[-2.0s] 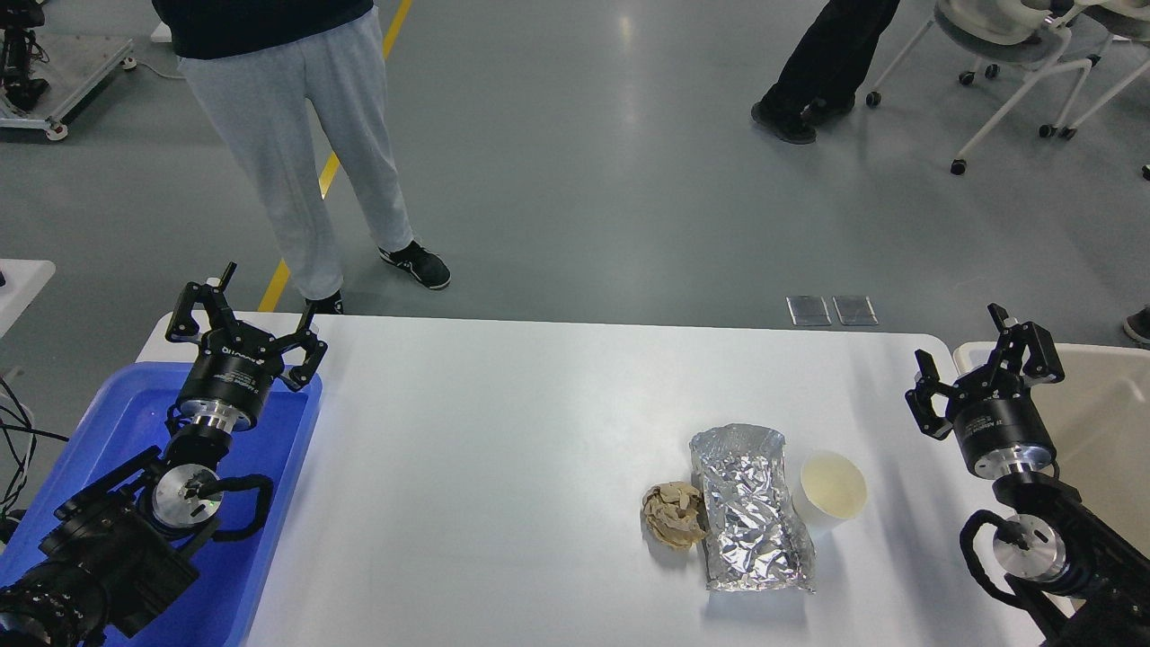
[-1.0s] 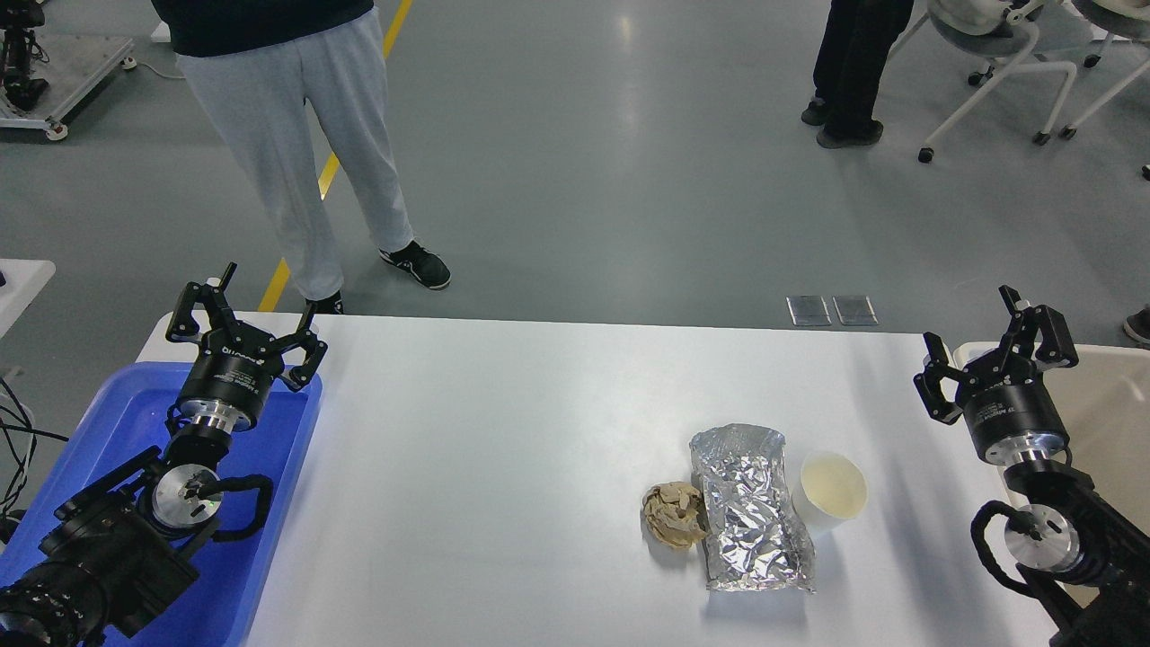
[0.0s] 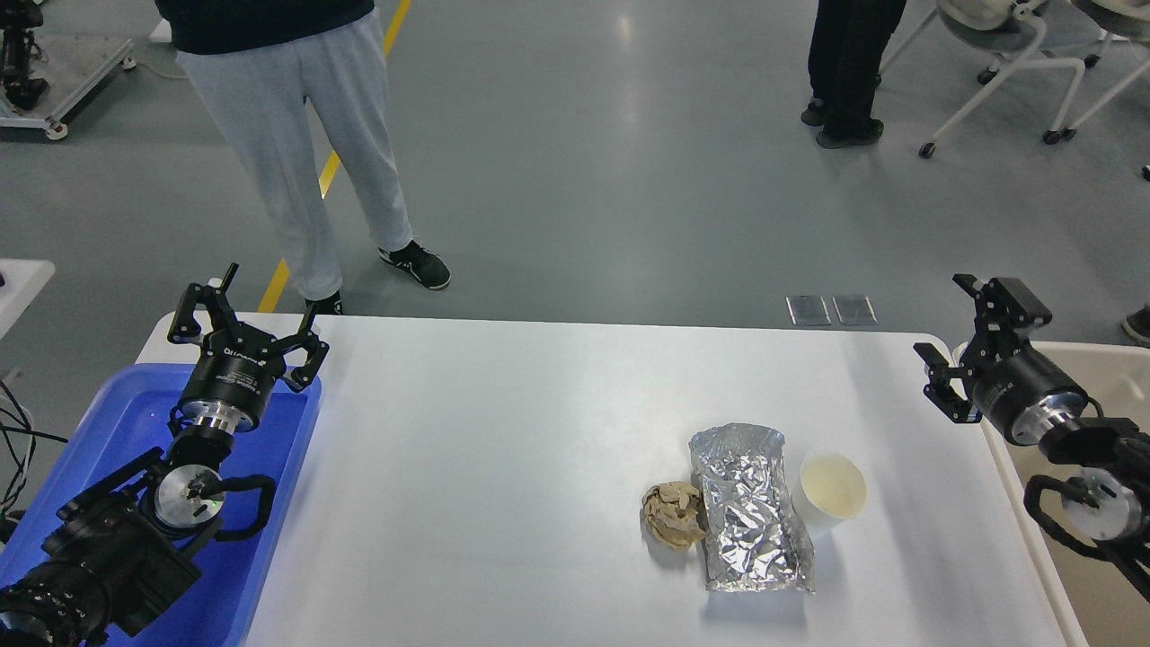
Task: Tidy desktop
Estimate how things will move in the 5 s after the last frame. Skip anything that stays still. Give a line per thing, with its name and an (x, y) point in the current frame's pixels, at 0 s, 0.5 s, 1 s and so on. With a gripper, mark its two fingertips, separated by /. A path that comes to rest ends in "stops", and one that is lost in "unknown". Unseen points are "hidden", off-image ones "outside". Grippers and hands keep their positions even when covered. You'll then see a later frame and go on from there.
white paper cup: (828, 491) (828, 491) (828, 491) (828, 491) (828, 491) (828, 491) (828, 491) (828, 489) (838, 469) (879, 400) (938, 330)
robot's right gripper: (969, 269)/(932, 331) (901, 311)/(922, 363) (853, 375)/(904, 395) (851, 411)/(910, 409) (839, 423)/(899, 416) (811, 458)/(868, 445) (810, 466)/(829, 460) (827, 461)/(827, 461) (836, 443)/(836, 443) (883, 365)/(883, 365) (934, 286)/(934, 286)

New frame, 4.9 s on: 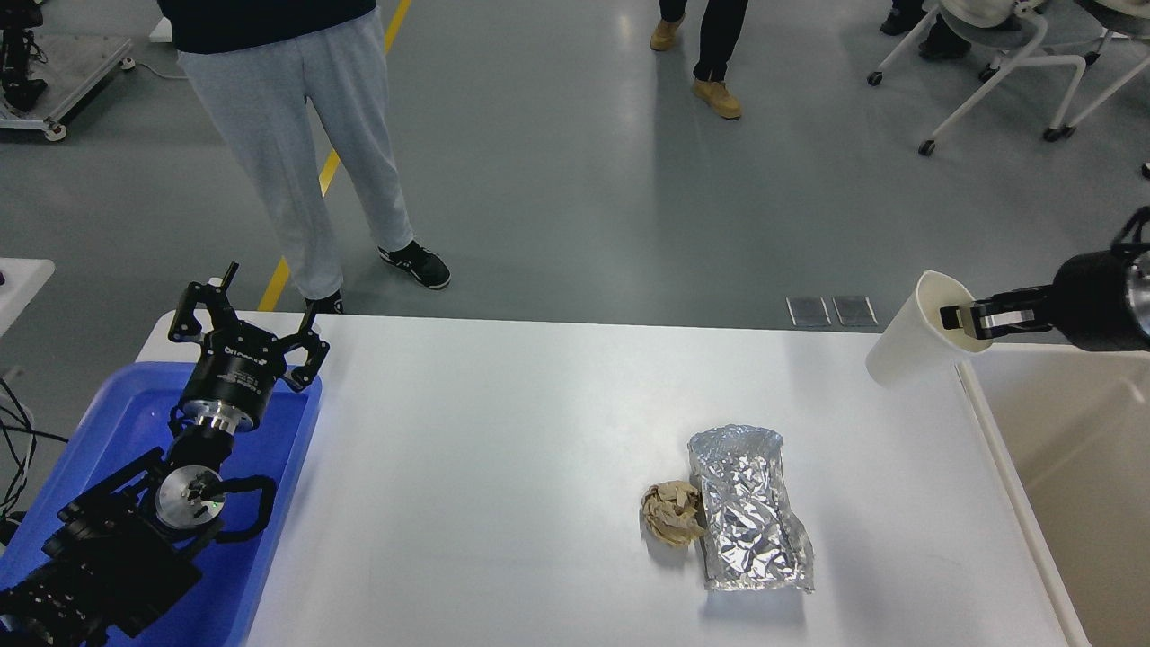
white paper cup: (924, 331) (991, 327) (1054, 323) (1088, 361) (1121, 401) (1143, 443) (1144, 461) (1130, 501) hidden hidden hidden
robot's right gripper: (924, 302)/(924, 302) (972, 280)/(972, 280) (1076, 297)/(1076, 297) (1143, 322)/(1143, 322) outside outside outside outside outside outside (1139, 359)/(1109, 424)

